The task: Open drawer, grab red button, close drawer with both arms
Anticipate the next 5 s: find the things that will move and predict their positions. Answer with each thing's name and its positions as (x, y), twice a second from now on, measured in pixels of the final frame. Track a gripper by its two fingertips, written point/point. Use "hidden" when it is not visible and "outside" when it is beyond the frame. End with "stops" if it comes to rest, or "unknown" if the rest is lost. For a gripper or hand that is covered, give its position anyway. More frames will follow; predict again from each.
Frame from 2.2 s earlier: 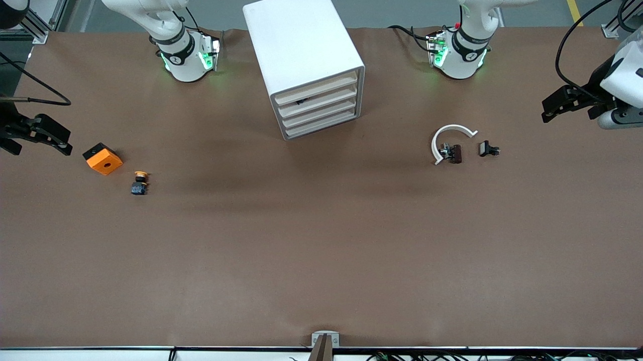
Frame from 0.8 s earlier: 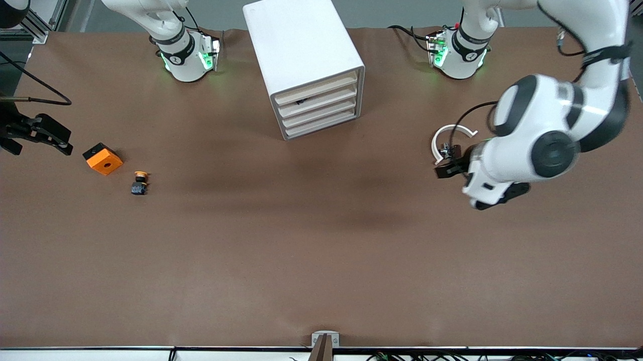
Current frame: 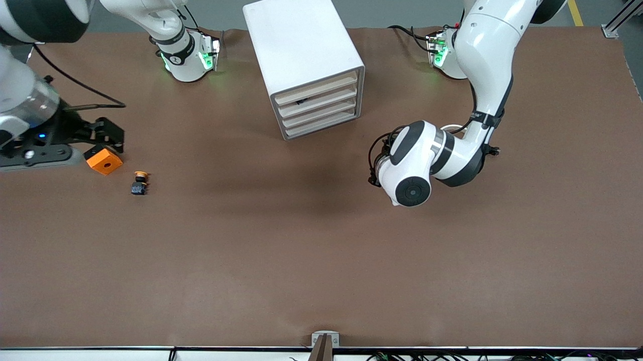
white drawer: (307, 62) (307, 62) (307, 62) (307, 62) (307, 62) (310, 72) (314, 86) (318, 98) (320, 106) stops
red push button: hidden hidden hidden hidden hidden hidden (318, 111) (320, 118) (321, 125) hidden hidden
robot's left gripper: (372, 167)/(383, 142) (345, 150)/(351, 125) (325, 128)/(327, 109) (316, 117)/(316, 105) (313, 106)/(313, 97) (315, 105)/(314, 102) (321, 120)/(321, 117) (326, 132)/(326, 129) (325, 144)/(325, 141) (331, 164)/(330, 147) (382, 209)/(382, 182)
robot's right gripper: (78, 154)/(122, 149) (146, 130)/(187, 133) (201, 111)/(236, 123) (206, 111)/(239, 126) (214, 108)/(247, 122) (233, 105)/(264, 122) (263, 106)/(291, 125) (287, 106)/(312, 127) (294, 117)/(315, 140) (300, 122)/(320, 144) (303, 122)/(323, 143)

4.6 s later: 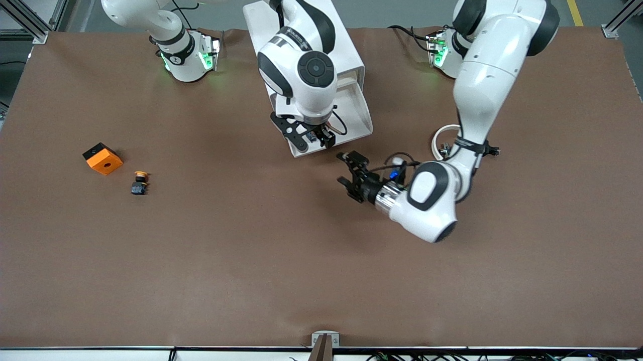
white drawer: (320, 108) (320, 108) (320, 108) (320, 108) (320, 108) (320, 108) (320, 108) (319, 101) (312, 77) (308, 65) (307, 62)
red push button: hidden hidden hidden hidden hidden (196, 152) (159, 181) (153, 188) (160, 188) stops
robot's left gripper: (339, 177)/(337, 156) (390, 211)/(392, 183) (426, 225)/(431, 193) (429, 230)/(447, 205) (400, 215)/(425, 198) (363, 181)/(389, 171) (341, 172)/(368, 165) (325, 147)/(351, 143) (313, 122)/(339, 118) (309, 111)/(335, 107) (317, 134)/(343, 127)
robot's right gripper: (303, 122)/(323, 143) (302, 122)/(322, 142) (305, 129)/(315, 138) (305, 131)/(314, 140) (260, 138)/(272, 146) (186, 164)/(201, 166) (149, 196)/(163, 195) (145, 201)/(158, 200) (152, 198)/(164, 197) (152, 195)/(164, 194) (147, 195)/(167, 194)

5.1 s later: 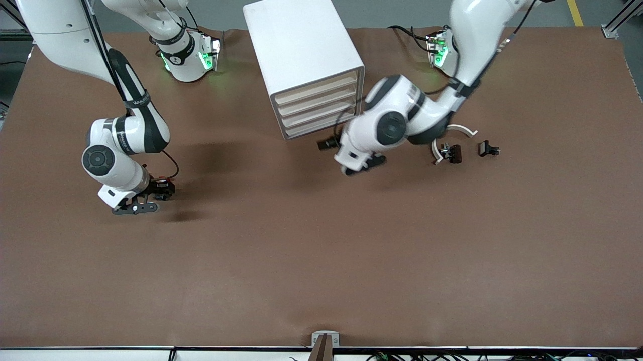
robot's left gripper: (323, 144)/(349, 135) (399, 202)/(424, 187) (468, 217)/(497, 203) (515, 194)/(550, 181) (542, 166)/(582, 155) (553, 127)/(600, 122) (548, 117)/(592, 112) (544, 111)/(587, 107) (540, 111)/(583, 107) (538, 113)/(581, 109) (534, 114)/(577, 110)
robot's right gripper: (145, 195)/(168, 193) (145, 195)/(175, 192) (152, 170)/(186, 169) (183, 152)/(219, 155) (206, 140)/(239, 149) (220, 138)/(251, 152) (221, 140)/(251, 154) stops

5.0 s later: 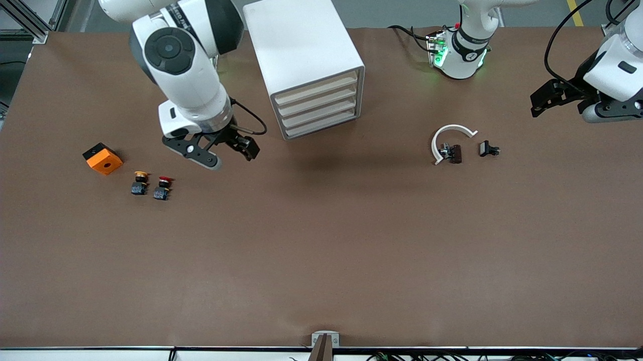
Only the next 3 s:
robot's right gripper: (219, 143)/(249, 157) (150, 164)/(185, 168) (71, 148)/(111, 146) (44, 135)/(85, 134) (40, 136)/(81, 135) (33, 136)/(75, 135) (29, 135)/(71, 136)

